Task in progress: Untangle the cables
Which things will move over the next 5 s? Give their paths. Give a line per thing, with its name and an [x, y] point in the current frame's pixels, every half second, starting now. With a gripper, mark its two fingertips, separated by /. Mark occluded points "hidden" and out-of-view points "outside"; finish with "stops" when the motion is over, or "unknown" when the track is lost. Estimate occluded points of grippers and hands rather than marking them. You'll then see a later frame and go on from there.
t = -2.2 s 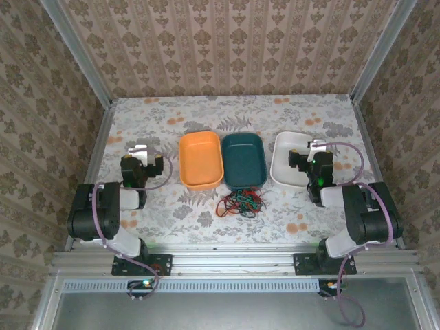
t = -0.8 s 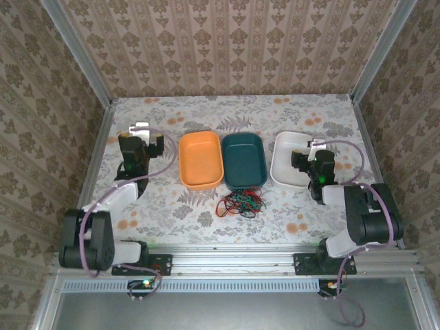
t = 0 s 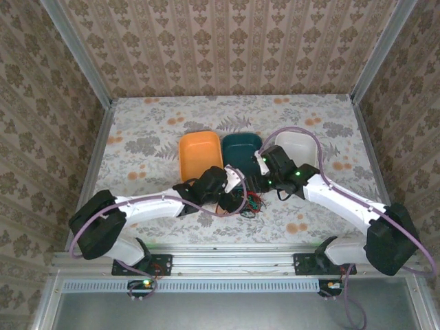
orange tray: [201, 160] [200, 161] [199, 161] [194, 161] stops
red cable: [249, 197] [250, 197] [253, 196] [263, 186] [278, 141] [294, 126] [293, 150] [292, 155] stops
red cable: [237, 204] [239, 204] [241, 204] [248, 205] stops
robot's left gripper: [229, 181]/[245, 199] [236, 184]/[249, 201] [245, 185]/[253, 195] [249, 187]/[254, 194] [248, 188]/[253, 195] [242, 185]/[250, 195] [214, 148]/[234, 156] [213, 157]/[233, 163] [214, 157]/[235, 165] [216, 171]/[236, 182] [235, 184]/[249, 203]
robot's right gripper: [251, 183]/[261, 180] [255, 190]/[257, 189] [259, 183]/[260, 183] [268, 159]/[269, 159] [294, 123]/[295, 123] [320, 105]/[320, 105] [302, 143]/[303, 143] [299, 170]/[299, 170] [296, 148]/[318, 159] [251, 189]/[261, 187] [269, 192]/[280, 191]

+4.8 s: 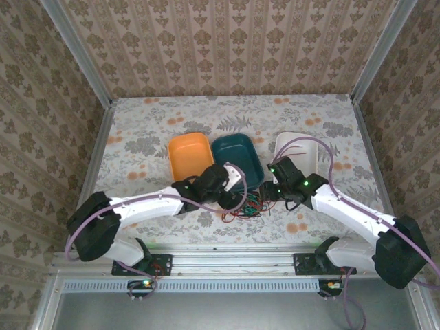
red cable: [292, 155] [292, 155] [292, 155] [292, 155] [292, 155] [292, 155] [292, 155] [291, 159] [290, 165] stops
red cable: [249, 208] [249, 208] [250, 208] [257, 200] [268, 189] [281, 168] [290, 145] [291, 155] [290, 169] stops
red cable: [245, 206] [245, 206] [245, 206] [251, 205] [258, 204] stops
red cable: [249, 204] [249, 204] [249, 204] [254, 203] [260, 202] stops
green cable bundle: [250, 204] [250, 204] [251, 204] [258, 201] [265, 199] stops
black cable bundle: [247, 205] [247, 205] [248, 205] [254, 203] [261, 201] stops
robot's left gripper: [227, 180]/[243, 197] [239, 185]/[252, 204] [241, 186]/[253, 205] [244, 186]/[255, 203] [248, 188]/[254, 197] [249, 191]/[251, 193] [245, 191]/[248, 195] [231, 157]/[248, 170] [185, 158]/[206, 160] [181, 159]/[203, 160] [195, 154]/[208, 155]
robot's right gripper: [264, 192]/[275, 191] [275, 197]/[285, 197] [277, 195]/[277, 195] [270, 169]/[271, 169] [275, 156]/[275, 156] [288, 140]/[288, 141] [311, 108]/[312, 108] [305, 133]/[305, 133] [302, 161]/[303, 161] [298, 142]/[317, 151] [300, 146]/[318, 155]

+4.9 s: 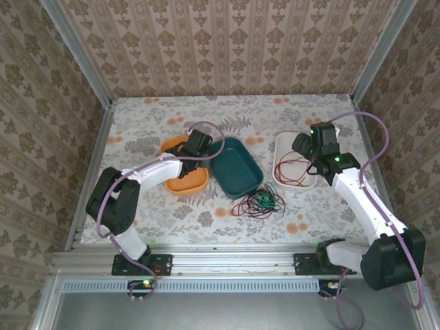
orange tray: [184, 165] [190, 153] [193, 147] [196, 141] [190, 141] stops
dark teal tray: [235, 168] [235, 159] [237, 155] [239, 151] [232, 148] stops
white tray: [296, 160] [296, 160] [291, 158] [287, 155] [276, 151] stops
red cable: [290, 168] [290, 168] [286, 165] [283, 162] [273, 156] stops
red cable: [290, 172] [290, 172] [286, 169] [283, 167] [274, 161] stops
red cable: [258, 206] [258, 206] [258, 206] [258, 206] [258, 206] [258, 206] [258, 206] [258, 204] [266, 190] [273, 166] [290, 136]
red cable: [260, 203] [260, 203] [260, 203] [260, 203] [260, 203] [260, 203] [260, 203] [260, 202] [261, 197] stops
green cable bundle: [266, 199] [266, 199] [266, 199] [266, 199] [266, 199] [266, 201] [266, 200] [266, 198] [267, 189] [266, 193] [263, 196]
black cable bundle: [261, 201] [261, 201] [261, 201] [261, 201] [261, 201] [261, 201] [261, 201] [262, 199] [263, 192] [266, 195] [263, 197]
robot's left gripper: [191, 156]/[207, 157] [207, 138]/[217, 139] [219, 109]/[237, 113] [224, 147]/[246, 160] [239, 165]/[257, 181] [248, 175]/[262, 195] [252, 180]/[265, 201] [256, 181]/[268, 199] [258, 179]/[267, 191] [257, 192]/[257, 192] [252, 195]/[252, 195]
robot's right gripper: [301, 142]/[319, 151] [295, 154]/[313, 162] [306, 164]/[323, 173] [292, 152]/[308, 159] [290, 138]/[310, 143] [272, 188]/[284, 190] [275, 201]/[283, 202] [275, 200]/[275, 200] [274, 180]/[275, 180] [279, 152]/[279, 152] [309, 103]/[309, 103]

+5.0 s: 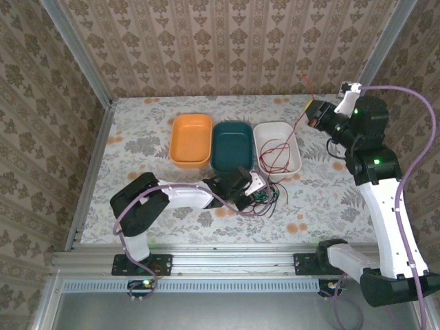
red cable: [290, 136] [292, 129] [294, 122] [292, 117] [275, 117] [269, 128] [270, 134] [272, 139] [275, 143] [275, 147] [275, 150]
robot's right gripper: [308, 104]/[309, 104] [327, 68]/[328, 68] [310, 78]/[310, 78] [298, 85]/[299, 86] [291, 78]/[292, 78] [283, 115]/[284, 115] [282, 80]/[283, 80] [287, 73]/[287, 73] [284, 118]/[285, 118] [281, 157]/[281, 157] [278, 154]/[290, 157]

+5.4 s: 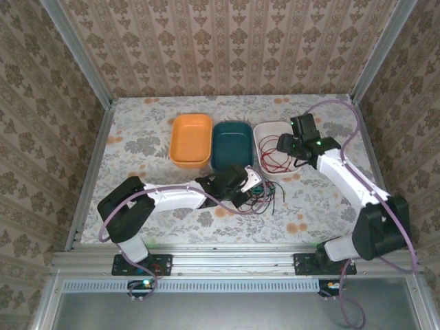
red cable: [259, 196] [256, 195] [256, 195] [257, 195] [258, 195] [262, 190] [266, 185] [281, 161] [301, 126] [322, 90] [300, 93]
robot's left gripper: [248, 190]/[248, 190] [244, 192]/[245, 192] [237, 182]/[247, 195] [247, 183]/[256, 197] [248, 185]/[255, 198] [244, 190]/[252, 202] [244, 194]/[249, 203] [245, 194]/[250, 203] [245, 194]/[250, 203] [245, 194]/[250, 203] [239, 191]/[248, 204]
robot's right gripper: [283, 144]/[297, 148] [268, 194]/[279, 196] [269, 191]/[278, 192] [273, 192]/[279, 193] [271, 193]/[277, 194] [275, 193]/[275, 193] [283, 176]/[284, 176] [301, 149]/[302, 149] [319, 104]/[320, 104] [351, 66]/[352, 66] [324, 71]/[325, 71]

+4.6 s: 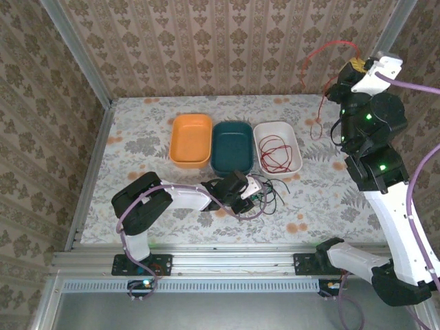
red cable: [326, 82] [296, 101] [280, 140] [276, 154] [276, 156] [276, 157] stops
robot's left gripper: [245, 194]/[250, 203] [237, 188]/[247, 202] [227, 164]/[245, 178] [220, 167]/[238, 179] [218, 167]/[237, 178] [218, 169]/[237, 180] [218, 168]/[237, 178] [219, 167]/[238, 177] [218, 167]/[238, 177] [220, 170]/[240, 181] [220, 170]/[239, 182]
robot's right gripper: [354, 61]/[355, 61] [317, 83]/[318, 84] [300, 124]/[301, 124] [295, 140]/[296, 140] [299, 135]/[299, 136] [281, 145]/[288, 147] [273, 138]/[287, 142] [252, 152]/[259, 152] [257, 152]/[257, 152] [271, 151]/[272, 151] [264, 146]/[275, 148]

